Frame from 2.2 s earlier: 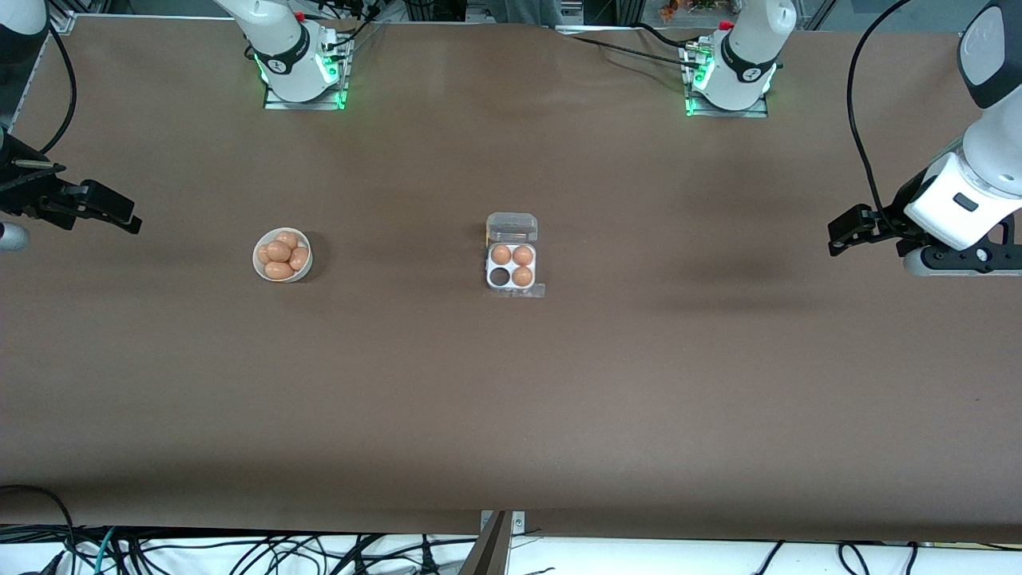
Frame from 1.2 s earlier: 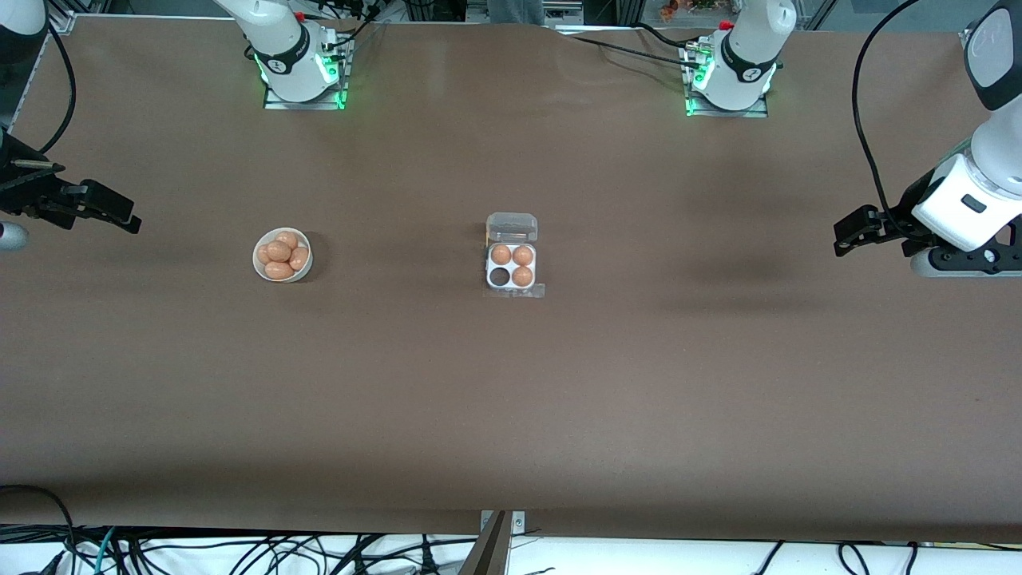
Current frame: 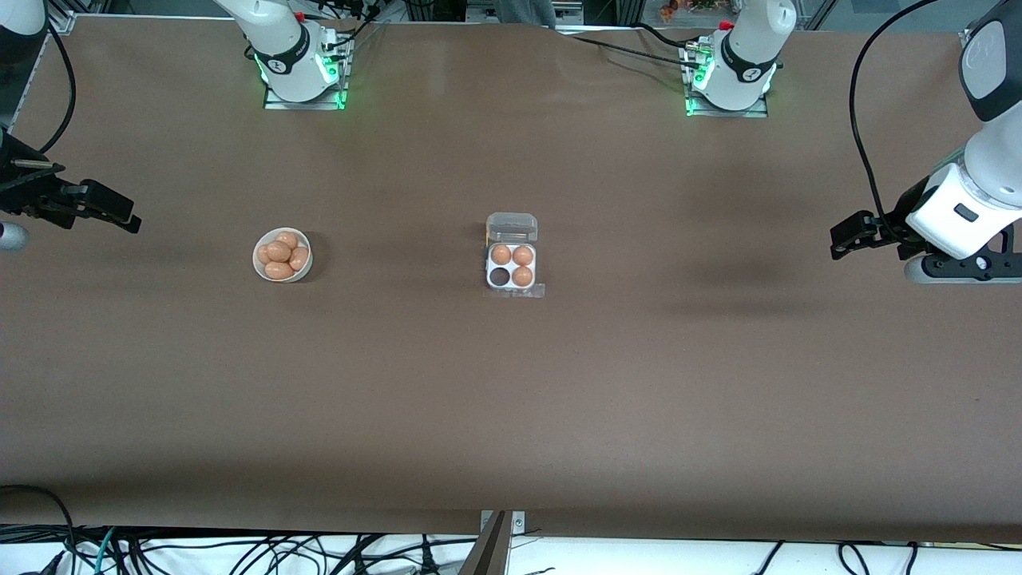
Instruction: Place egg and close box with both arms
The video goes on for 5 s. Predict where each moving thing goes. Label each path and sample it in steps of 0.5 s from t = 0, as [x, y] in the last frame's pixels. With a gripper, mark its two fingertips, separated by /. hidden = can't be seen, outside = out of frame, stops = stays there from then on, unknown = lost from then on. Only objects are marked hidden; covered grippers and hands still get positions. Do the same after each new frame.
robot's right gripper: [75, 223]/[135, 227] [75, 223]/[135, 227] [88, 227]/[147, 231] [175, 262]/[226, 263] [222, 261]/[266, 262] [249, 248]/[290, 250] [260, 251]/[301, 252] [265, 250]/[302, 251] [274, 251]/[296, 251] [274, 251]/[294, 251] [264, 251]/[285, 251]

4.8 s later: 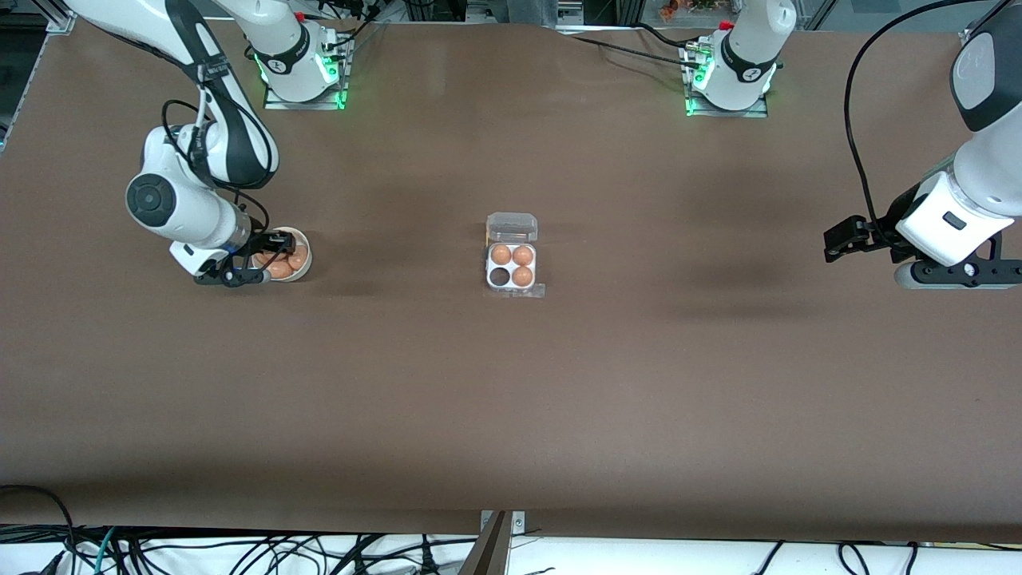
brown egg: [273, 252] hidden hidden hidden hidden hidden [504, 278] stops
robot's left gripper: [829, 255]/[890, 255] [829, 256]/[890, 256] [829, 256]/[890, 256] [829, 256]/[890, 256] [829, 256]/[890, 256] [829, 256]/[890, 256] [828, 256]/[889, 256] [815, 254]/[876, 256] [778, 252]/[838, 254] [676, 243]/[730, 241] [583, 221]/[610, 217]
robot's right gripper: [268, 251]/[289, 250] [266, 253]/[288, 252] [358, 262]/[381, 266] [447, 263]/[468, 269] [485, 267]/[505, 273] [490, 264]/[510, 270] [479, 264]/[518, 275] [458, 291]/[499, 305] [391, 309]/[434, 327] [303, 318]/[352, 331] [134, 280]/[192, 283]

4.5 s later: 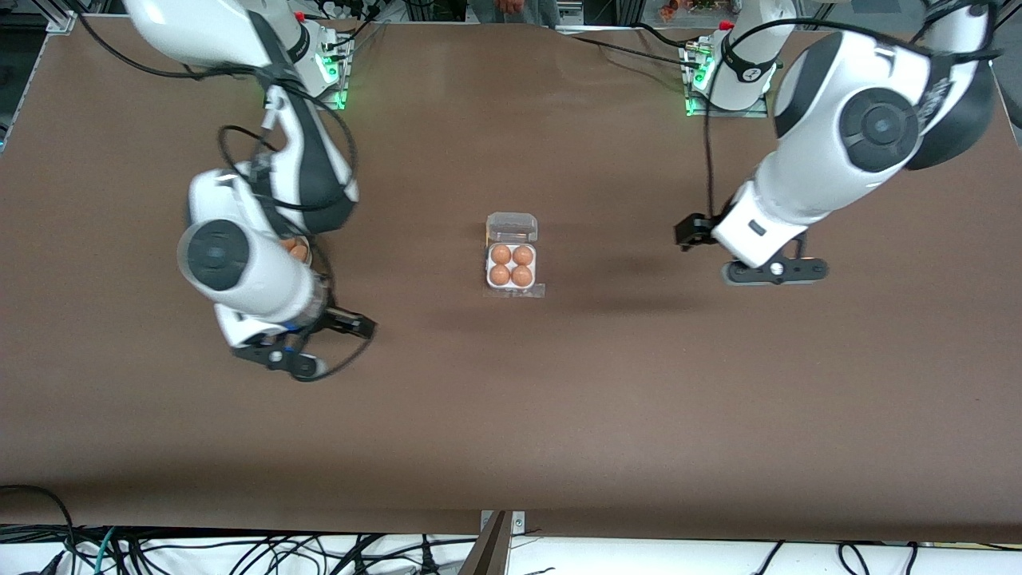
robot's left gripper: [685, 244]/[740, 242] [590, 224]/[621, 220] [537, 206]/[551, 203] [525, 198]/[537, 195] [521, 193]/[532, 189] [517, 221]/[530, 217] [535, 268]/[558, 259] [615, 327]/[661, 314] [671, 353]/[721, 339] [780, 355]/[834, 344] [854, 301]/[914, 297]
robot's right gripper: [313, 318]/[361, 332] [145, 287]/[202, 290] [55, 210]/[118, 216] [65, 216]/[126, 222] [73, 219]/[133, 225] stops

